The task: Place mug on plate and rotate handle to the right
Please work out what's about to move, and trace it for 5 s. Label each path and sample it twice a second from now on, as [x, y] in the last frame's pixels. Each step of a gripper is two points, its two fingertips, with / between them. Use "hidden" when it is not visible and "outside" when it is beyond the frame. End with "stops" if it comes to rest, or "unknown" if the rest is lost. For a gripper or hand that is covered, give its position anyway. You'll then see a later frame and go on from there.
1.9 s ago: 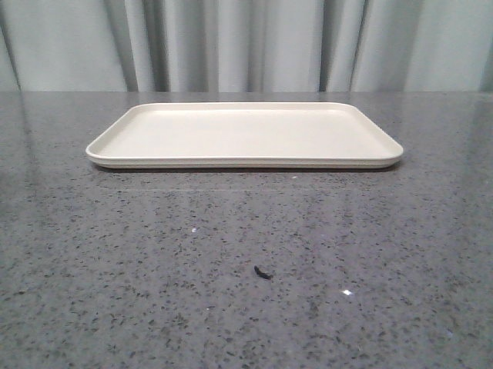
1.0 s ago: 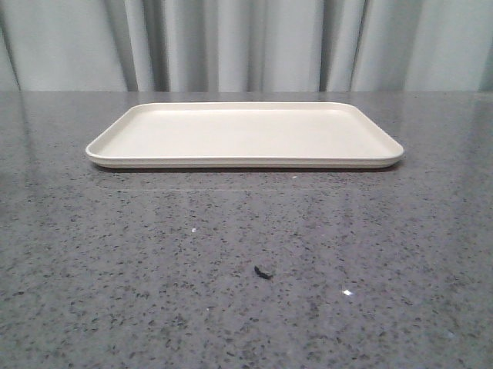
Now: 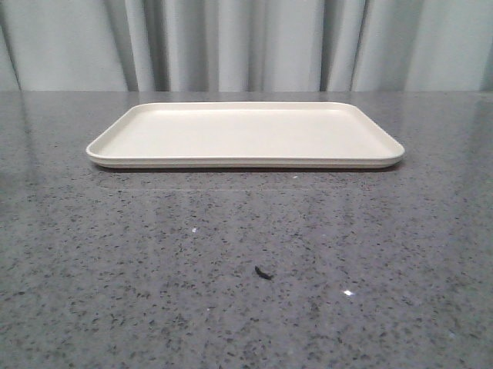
white smiley mug with black handle: hidden hidden hidden hidden hidden hidden [56, 49] [204, 77] [229, 99] [226, 105] [226, 105]
left gripper: outside outside outside outside outside outside outside [190, 42]/[204, 41] [188, 57]/[206, 54] [174, 38]/[213, 31] outside

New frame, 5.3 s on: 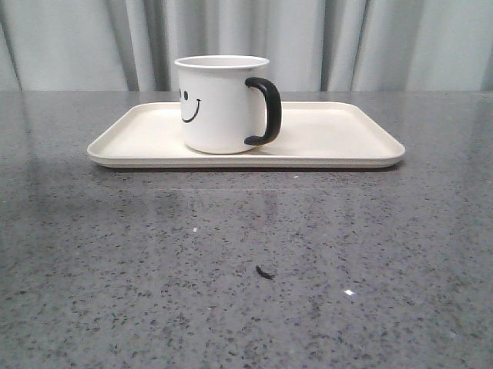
white smiley mug with black handle: [226, 105] [226, 105] [226, 105] [226, 105] [226, 105] [226, 105] [227, 104] [237, 93] [248, 84] [248, 99] [246, 106]
right gripper: outside outside outside [267, 32]/[317, 33] [254, 46]/[304, 50] [239, 67]/[284, 74] [252, 77]/[273, 84] [260, 67]/[270, 68] [258, 56]/[268, 53] [251, 72]/[261, 68] [246, 75]/[261, 71]

